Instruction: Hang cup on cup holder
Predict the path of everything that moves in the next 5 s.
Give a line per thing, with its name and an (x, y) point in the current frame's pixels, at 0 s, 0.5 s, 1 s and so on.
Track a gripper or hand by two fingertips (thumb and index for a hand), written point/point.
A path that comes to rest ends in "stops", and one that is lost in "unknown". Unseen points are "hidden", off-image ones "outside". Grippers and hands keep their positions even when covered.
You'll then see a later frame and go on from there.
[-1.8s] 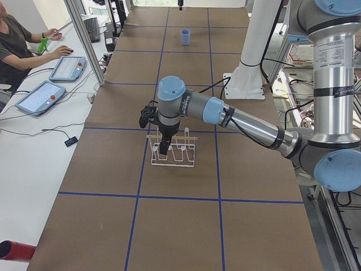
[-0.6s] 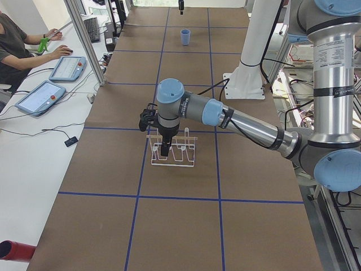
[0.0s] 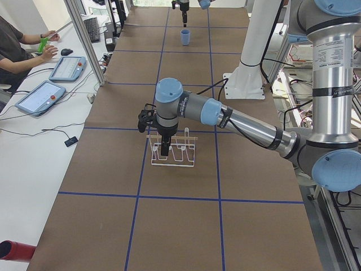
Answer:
light blue cup: (185, 37) (185, 37) (185, 35) (185, 33) (184, 31) (181, 25) (178, 21) (177, 17) (176, 15) (179, 15) (184, 17)
hand on the left: (55, 32)/(59, 36) (43, 45)/(47, 48) (42, 47)/(46, 50) stops
hand on the right: (50, 45)/(57, 47) (45, 50)/(49, 50) stops
robot's left gripper: (165, 155)/(168, 137) (165, 153)/(167, 136) (165, 153)/(167, 135) (165, 152)/(167, 134) (165, 148)/(168, 130) (161, 122)/(163, 105) (159, 99)/(159, 82) (163, 86)/(161, 69) (168, 74)/(165, 57) (173, 65)/(169, 49) (179, 55)/(174, 39)
robot's right gripper: (184, 25)/(183, 20) (186, 29)/(184, 24) (186, 31)/(185, 27) (185, 31)/(185, 30) (183, 23)/(183, 23) (181, 18)/(181, 18) (178, 15)/(179, 15) (179, 13)/(179, 13) (180, 11)/(180, 11) (178, 13)/(179, 13) (184, 18)/(184, 18)

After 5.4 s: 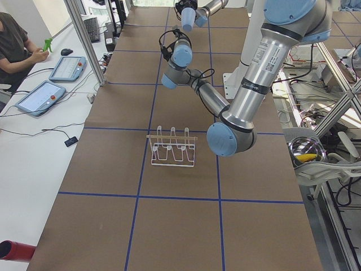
light blue cup: (188, 19) (191, 18) (195, 18) (196, 18) (197, 19) (197, 19) (198, 19) (198, 19) (198, 19) (191, 24) (173, 42)
robot's left gripper: (186, 46)/(178, 31) (193, 39)/(185, 25) (197, 35)/(188, 21) (198, 33)/(189, 20) (199, 32)/(190, 19) (200, 31)/(191, 19) (200, 30)/(192, 19) (200, 29)/(193, 19) (201, 28)/(194, 19) (196, 32)/(190, 22) (174, 52)/(170, 39)
robot's right gripper: (190, 19)/(190, 20) (194, 18)/(195, 19) (196, 20)/(197, 20) (198, 20)/(198, 21) (199, 22)/(199, 22) (199, 22)/(199, 22) (199, 22)/(199, 22) (196, 19)/(200, 26) (192, 11)/(197, 25) (180, 6)/(184, 19) (169, 7)/(170, 16)

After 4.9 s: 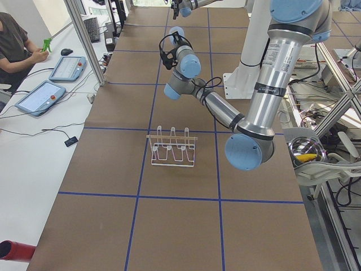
light blue cup: (177, 36) (163, 60) (150, 84) (137, 109) (136, 117) (147, 117) (157, 117) (158, 118) (159, 120) (158, 122) (156, 125)
robot's left gripper: (181, 45)/(176, 33) (158, 73)/(156, 59) (144, 100)/(144, 85) (138, 114)/(140, 100) (137, 120)/(138, 107) (150, 120)/(150, 108) (158, 118)/(158, 107) (161, 120)/(161, 109) (159, 122)/(159, 111) (156, 122)/(157, 112) (154, 126)/(155, 116)
robot's right gripper: (171, 6)/(173, 17) (163, 5)/(163, 10) (160, 1)/(159, 4) outside/(156, 1) outside (156, 3)/outside (159, 1)/outside stops

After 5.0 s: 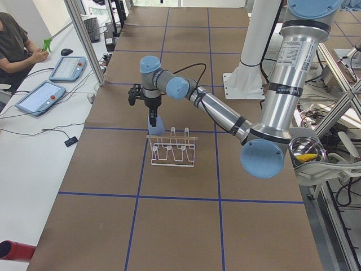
light blue cup: (156, 125) (157, 127) (159, 129) (160, 132) (161, 133) (161, 133) (161, 133) hidden hidden hidden hidden
robot's left gripper: (154, 126)/(155, 116) (155, 129)/(156, 120) (157, 130)/(158, 121) (157, 132)/(158, 122) (156, 131)/(158, 118) (153, 129)/(156, 115) (146, 150)/(152, 135) (154, 166)/(159, 148) (155, 173)/(159, 154) (154, 171)/(158, 152) (155, 164)/(160, 146)
robot's right gripper: (161, 1)/outside (161, 1)/outside (161, 1)/outside (161, 1)/outside (161, 1)/outside (160, 1)/outside (162, 1)/outside outside (172, 3)/outside stops

